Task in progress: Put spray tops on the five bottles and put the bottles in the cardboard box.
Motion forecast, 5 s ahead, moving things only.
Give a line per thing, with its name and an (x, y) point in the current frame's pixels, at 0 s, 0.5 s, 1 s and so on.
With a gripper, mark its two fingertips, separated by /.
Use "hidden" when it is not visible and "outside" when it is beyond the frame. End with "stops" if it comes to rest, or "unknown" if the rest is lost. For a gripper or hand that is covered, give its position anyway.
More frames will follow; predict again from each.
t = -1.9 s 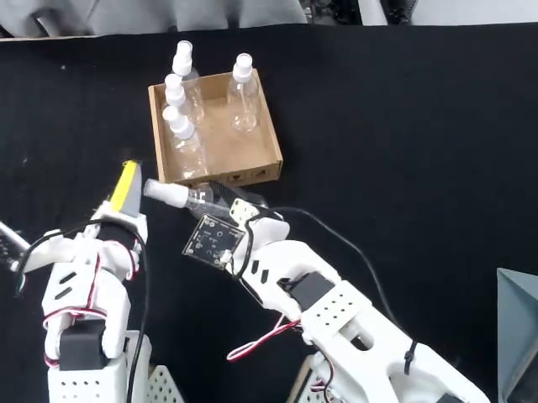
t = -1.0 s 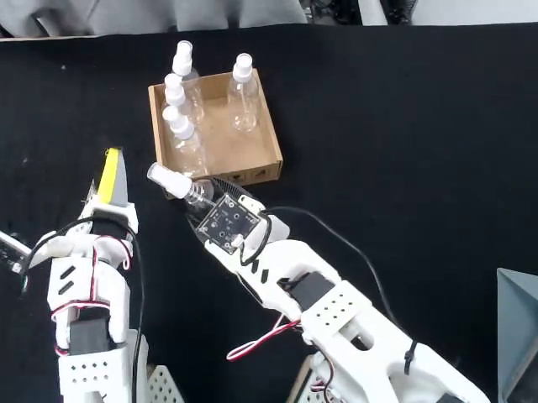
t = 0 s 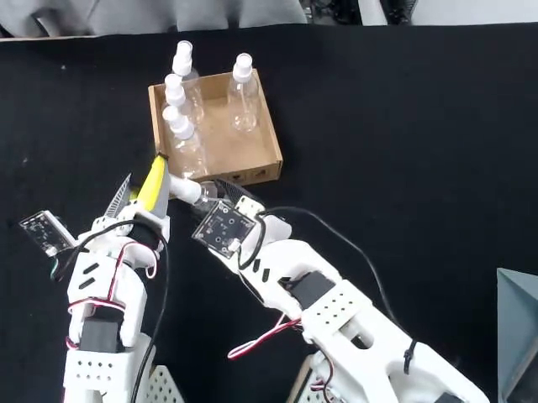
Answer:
clear spray bottle with white top: (201, 196) (198, 196) (193, 194) (192, 193) (200, 195) (202, 198) (198, 192) (195, 188) (199, 187) (210, 179) (219, 172)
left gripper: (131, 173)/(161, 154) (119, 176)/(145, 155) (108, 178)/(133, 155) (98, 180)/(121, 155) (122, 175)/(152, 157) (130, 174)/(162, 160) (113, 181)/(142, 161) (114, 183)/(143, 163) (142, 181)/(174, 168) (148, 181)/(180, 170) (141, 180)/(173, 168)
right gripper: (191, 207)/(215, 179) (189, 207)/(213, 178) (187, 207)/(211, 177) (187, 207)/(212, 177) (190, 207)/(215, 178) (192, 208)/(216, 179) (189, 205)/(215, 174) (186, 202)/(211, 170) (187, 202)/(212, 168) (198, 192)/(224, 161) (206, 187)/(235, 156)

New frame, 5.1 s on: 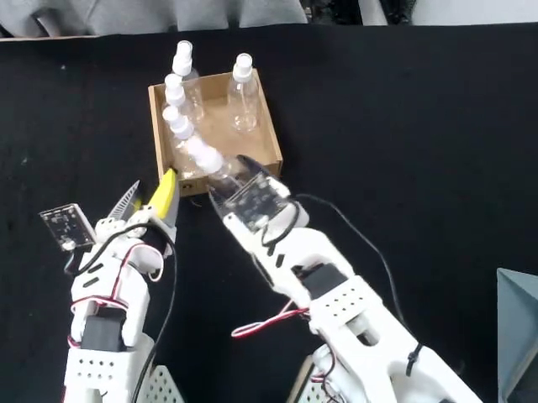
clear spray bottle with white top: (220, 170) (235, 154) (256, 128) (247, 114) (245, 107) (256, 98) (253, 99) (250, 97) (249, 97) (248, 99) (250, 107)
clear spray bottle with white top: (244, 93) (244, 93) (244, 93) (244, 93) (244, 93) (244, 93) (243, 90) (240, 79) (240, 78) (239, 80) (241, 85)
left gripper: (140, 180)/(171, 168) (121, 181)/(153, 165) stops
right gripper: (208, 186)/(237, 154) (216, 167)/(250, 144) (234, 138)/(272, 118) (227, 124)/(265, 106) (225, 115)/(262, 100) (236, 102)/(273, 93) (233, 102)/(269, 94) (231, 101)/(265, 92) (231, 101)/(264, 92) (229, 103)/(263, 93) (232, 111)/(266, 101)

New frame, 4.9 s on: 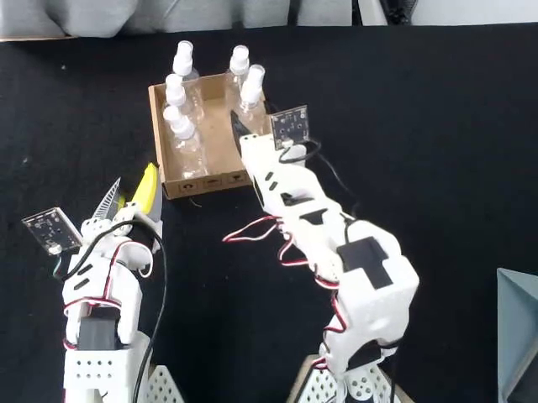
right gripper: (232, 110)/(266, 101) (232, 114)/(266, 103) (234, 116)/(269, 104) (241, 118)/(282, 104) (249, 121)/(297, 104) (252, 121)/(301, 104) (256, 120)/(307, 103) (260, 118)/(315, 102) (266, 119)/(311, 104) (271, 121)/(303, 108) (278, 123)/(311, 110)

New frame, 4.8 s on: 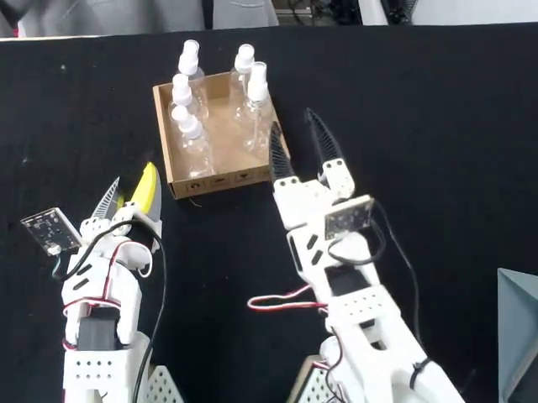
left gripper: (119, 177)/(151, 162) (119, 177)/(151, 162) (119, 177)/(151, 162) (119, 177)/(151, 162) (119, 177)/(151, 162) (119, 177)/(151, 162) (119, 177)/(151, 162) (127, 176)/(158, 163) (145, 206)/(176, 193) (149, 231)/(178, 217) (147, 250)/(170, 243)
right gripper: (275, 121)/(307, 108) (282, 126)/(317, 112) (290, 132)/(327, 117) (300, 137)/(339, 122) (302, 140)/(342, 125) (310, 138)/(350, 124) (329, 140)/(361, 132) (330, 163)/(346, 162) (324, 201)/(338, 200) (318, 243)/(331, 240) (321, 265)/(333, 262)

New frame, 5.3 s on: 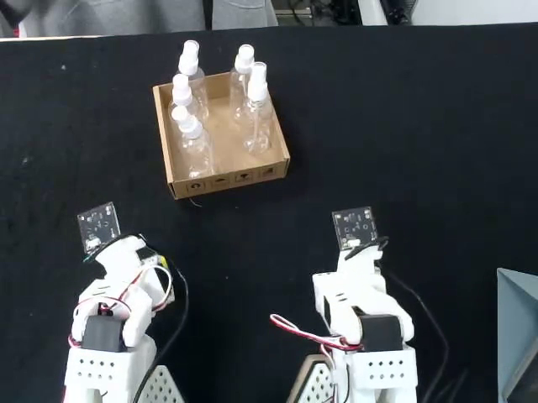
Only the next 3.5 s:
left gripper: (145, 261)/(165, 259) (149, 275)/(166, 272) stops

